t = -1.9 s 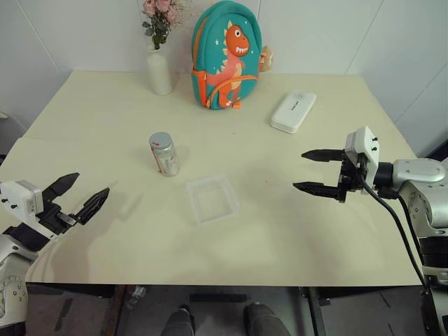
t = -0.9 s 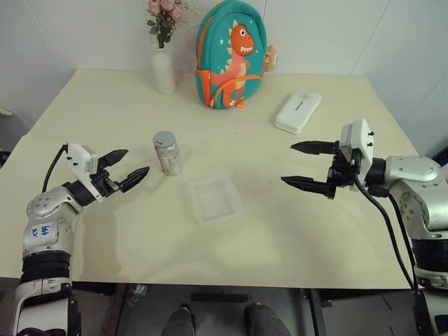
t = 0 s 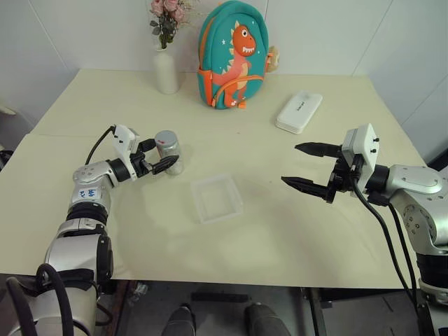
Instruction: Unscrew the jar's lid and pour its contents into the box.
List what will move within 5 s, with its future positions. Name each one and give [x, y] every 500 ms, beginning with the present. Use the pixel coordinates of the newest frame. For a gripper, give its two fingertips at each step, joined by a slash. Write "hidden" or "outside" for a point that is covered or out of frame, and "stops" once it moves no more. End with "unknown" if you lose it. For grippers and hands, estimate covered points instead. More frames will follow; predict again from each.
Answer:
silver jar: [170, 154] [169, 151] [166, 140] [185, 146] [201, 160] [206, 167] [207, 166] [209, 163] [209, 162] [209, 163] [213, 164]
gray lid with red mark: [166, 139] [165, 137] [160, 125] [179, 127] [198, 141] [205, 150] [207, 149] [208, 145] [209, 142] [210, 143] [212, 144]
left gripper: [163, 141]/[179, 156] [169, 143]/[181, 155] [169, 133]/[179, 144] [191, 138]/[198, 153] [207, 151]/[213, 168] [212, 158]/[217, 177] [213, 157]/[218, 175] [214, 155]/[220, 172] [214, 153]/[220, 171] [215, 154]/[220, 172] [218, 155]/[223, 174]
right gripper: [295, 146]/[281, 178] [295, 144]/[281, 176] [288, 136]/[276, 168] [264, 116]/[251, 151] [233, 118]/[215, 150] [215, 127]/[195, 158] [212, 129]/[188, 156] [210, 129]/[188, 150] [207, 129]/[190, 148] [204, 129]/[191, 149] [201, 130]/[193, 156]

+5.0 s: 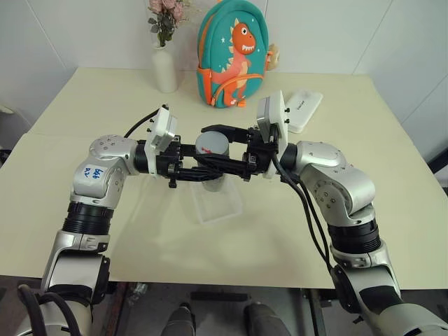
silver jar: [213, 164] [212, 165] [211, 166] [211, 167] [209, 166] [204, 165] [200, 165] [198, 166] [202, 171] stops
gray lid with red mark: [212, 144] [212, 146] [212, 148] [210, 149] [208, 148] [203, 147] [198, 147] [195, 148] [199, 151] stops
left gripper: [218, 155]/[223, 174] [217, 156]/[222, 175] [217, 157]/[222, 176] [216, 158]/[221, 176] [214, 157]/[220, 175] [209, 155]/[215, 174] [205, 155]/[210, 174] [203, 156]/[209, 175] [207, 160]/[213, 180] stops
right gripper: [201, 130]/[193, 156] [191, 128]/[182, 163] [180, 127]/[171, 170] [181, 123]/[170, 166] [187, 120]/[174, 158] [194, 121]/[182, 158] [204, 124]/[192, 160] [203, 121]/[191, 159] [189, 120]/[174, 155] [185, 124]/[171, 156] [194, 123]/[181, 157]

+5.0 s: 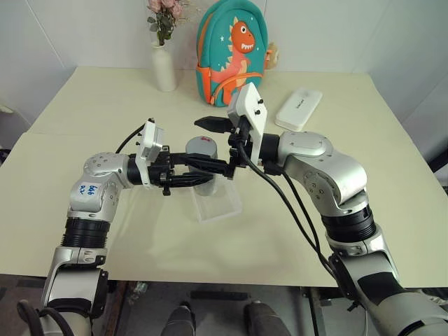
left gripper: [208, 158]/[214, 177] [209, 157]/[214, 176] [207, 155]/[213, 173] [206, 153]/[212, 170] [205, 150]/[211, 167] [204, 152]/[211, 170] [202, 157]/[208, 175] stops
right gripper: [194, 123]/[181, 157] [214, 125]/[199, 159] [206, 120]/[190, 153] [198, 115]/[181, 147] [192, 115]/[174, 148] [190, 118]/[173, 151] [194, 121]/[180, 156] [203, 125]/[190, 160] [202, 128]/[190, 165] [197, 129]/[186, 166] [193, 127]/[181, 164]

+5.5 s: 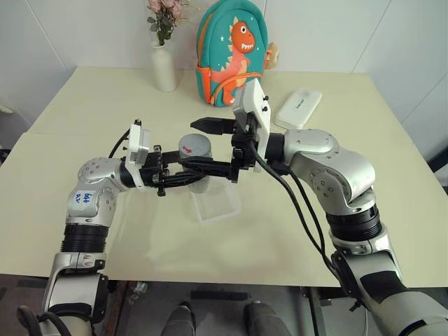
silver jar: [197, 166] [197, 166] [198, 165] [199, 162] [198, 162] [201, 178] [169, 140] [168, 131] [167, 121] [195, 138] [214, 147]
gray lid with red mark: [195, 146] [195, 146] [196, 146] [197, 141] [198, 141] [207, 107] [269, 116] [285, 156] [302, 197] [304, 198] [307, 199]
left gripper: [201, 155]/[206, 174] [201, 155]/[207, 174] [202, 155]/[208, 174] [203, 151]/[209, 170] [203, 152]/[209, 170] [206, 169]/[209, 187] [173, 132]/[181, 148] [171, 122]/[179, 140] [170, 113]/[178, 131] [205, 128]/[201, 147] [222, 142]/[226, 151]
right gripper: [190, 125]/[177, 161] [188, 128]/[178, 159] [187, 130]/[179, 155] [187, 126]/[180, 150] [188, 125]/[181, 150] [197, 90]/[190, 119] [265, 102]/[252, 123] [283, 142]/[267, 161] [302, 182]/[283, 199] [311, 179]/[298, 209] [311, 192]/[309, 229]

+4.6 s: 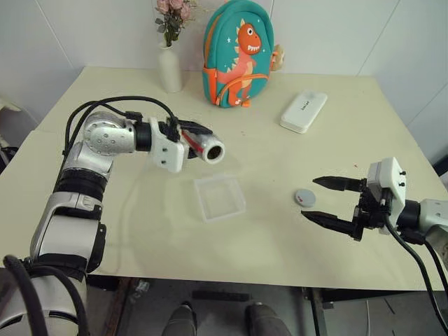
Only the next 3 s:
silver jar: [202, 143] [218, 148] [217, 146] [202, 120] [153, 125] [167, 166] [165, 171]
small brown pellet: hidden hidden [220, 206] [226, 212] stops
left gripper: [213, 132]/[206, 151] [225, 145]/[230, 150] [223, 145]/[228, 149] [208, 115]/[214, 118] [150, 118]/[165, 125] [165, 157]/[178, 165] [160, 164]/[181, 181]
right gripper: [312, 181]/[301, 212] [311, 195]/[311, 233] [309, 180]/[309, 215] [302, 170]/[300, 204] [295, 158]/[293, 190] [292, 158]/[289, 190] [293, 155]/[290, 186]

